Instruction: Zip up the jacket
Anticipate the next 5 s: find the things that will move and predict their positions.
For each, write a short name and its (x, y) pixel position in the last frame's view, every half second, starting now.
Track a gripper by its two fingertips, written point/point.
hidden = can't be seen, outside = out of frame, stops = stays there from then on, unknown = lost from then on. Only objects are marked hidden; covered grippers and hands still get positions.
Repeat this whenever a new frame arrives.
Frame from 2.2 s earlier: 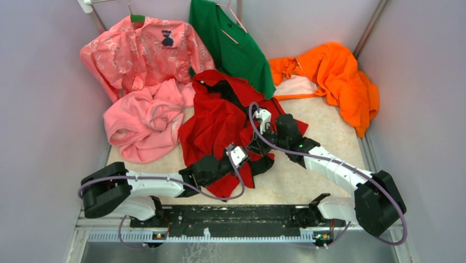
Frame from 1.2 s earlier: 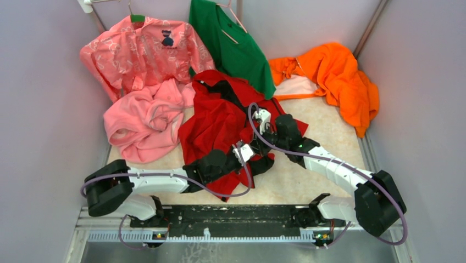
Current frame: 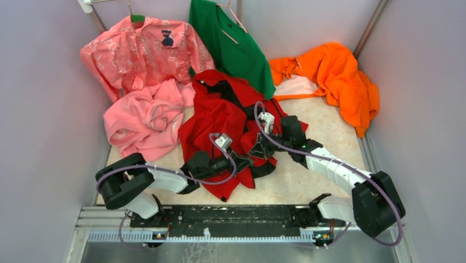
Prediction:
robot's left gripper: (254, 161)/(254, 161) (253, 163)/(253, 163) (259, 163)/(259, 163) (260, 164)/(260, 164) (264, 171)/(264, 171) (275, 175)/(275, 175) (279, 178)/(279, 178) (276, 177)/(276, 177) (280, 177)/(280, 177) (282, 182)/(282, 182) (282, 182)/(282, 182)
robot's right gripper: (248, 152)/(248, 152) (249, 155)/(249, 155) (250, 155)/(250, 155) (250, 156)/(250, 156) (254, 154)/(255, 149) (270, 152)/(276, 141) (274, 147)/(282, 136) (275, 149)/(283, 140) (276, 148)/(285, 140) (277, 149)/(286, 141) (278, 150)/(288, 142)

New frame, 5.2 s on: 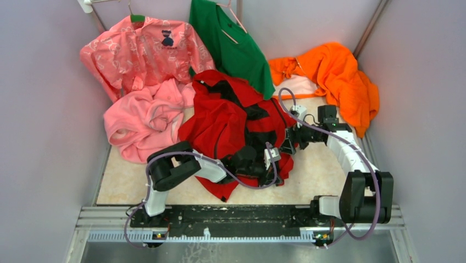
robot's left gripper: (282, 181)/(282, 181) (282, 180)/(282, 182) (278, 176)/(279, 180) (269, 171)/(271, 175) (267, 177)/(269, 180) (276, 181)/(278, 183) (279, 178)/(283, 181) (280, 175)/(281, 175) (277, 162)/(277, 162) (282, 150)/(282, 150) (280, 147)/(280, 147)
robot's right gripper: (279, 149)/(288, 141) (278, 149)/(288, 140) (278, 149)/(287, 140) (278, 148)/(287, 139) (278, 147)/(287, 137) (279, 147)/(287, 136) (282, 150)/(289, 135) (282, 153)/(288, 138) (285, 176)/(283, 161) (286, 174)/(285, 164) (287, 166)/(287, 155)

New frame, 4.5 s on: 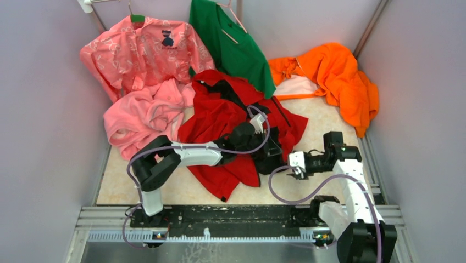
robot's left gripper: (282, 150)/(282, 150) (280, 147)/(280, 147) (279, 147)/(279, 147) (279, 147)/(279, 147) (280, 147)/(280, 147) (283, 149)/(283, 149) (281, 151)/(281, 151) (279, 152)/(279, 152) (276, 153)/(276, 153) (272, 157)/(272, 157) (274, 151)/(274, 151)
robot's right gripper: (286, 173)/(285, 163) (287, 166)/(287, 155) (282, 163)/(283, 154) (283, 158)/(283, 156) (284, 157)/(284, 157) (285, 157)/(285, 157) (281, 157)/(281, 157) (282, 156)/(282, 156) (278, 161)/(278, 161) (274, 168)/(274, 168) (279, 161)/(279, 161)

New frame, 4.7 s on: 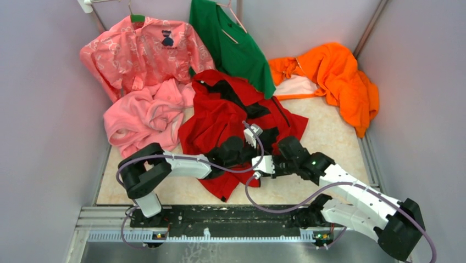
robot's left gripper: (271, 154)/(271, 154) (277, 150)/(277, 150) (278, 151)/(279, 152) (270, 140)/(275, 142) (257, 139)/(263, 143) (245, 139)/(253, 145) (230, 150)/(242, 159) (228, 159)/(237, 167) stops
robot's right gripper: (274, 165)/(274, 165) (282, 161)/(282, 161) (287, 167)/(287, 167) (292, 175)/(292, 174) (294, 177)/(294, 175) (291, 176)/(291, 173) (268, 173)/(268, 162) (257, 172)/(259, 164) (252, 174)/(256, 166) (251, 175)/(256, 168) (251, 177)/(253, 175)

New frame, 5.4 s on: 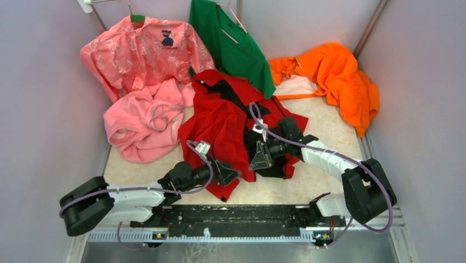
robot's left gripper: (232, 166)/(241, 172) (241, 170)/(249, 177) (248, 171)/(255, 178) (253, 174)/(253, 174) (251, 172)/(251, 172) (250, 170)/(250, 170) (248, 166)/(249, 169) (252, 165)/(253, 168) (254, 167)/(254, 167) (252, 167)/(252, 167) (248, 164)/(248, 164)
robot's right gripper: (249, 168)/(249, 168) (249, 168)/(249, 168) (248, 170)/(248, 170) (248, 169)/(248, 169) (248, 171)/(247, 168) (247, 170)/(246, 167) (247, 165)/(247, 165) (251, 164)/(251, 164) (253, 161)/(253, 161) (252, 159)/(253, 157) (252, 163)/(252, 160)

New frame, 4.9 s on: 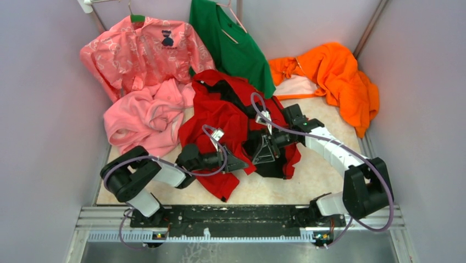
robot's right gripper: (252, 162)/(252, 159) (250, 167)/(250, 165) (249, 166)/(249, 166) (248, 167)/(248, 167) (253, 164)/(252, 164) (260, 162)/(259, 155) (283, 148)/(286, 141) (295, 164)/(301, 152) (288, 180)/(294, 167) (287, 179)/(292, 166) (279, 170)/(283, 158)

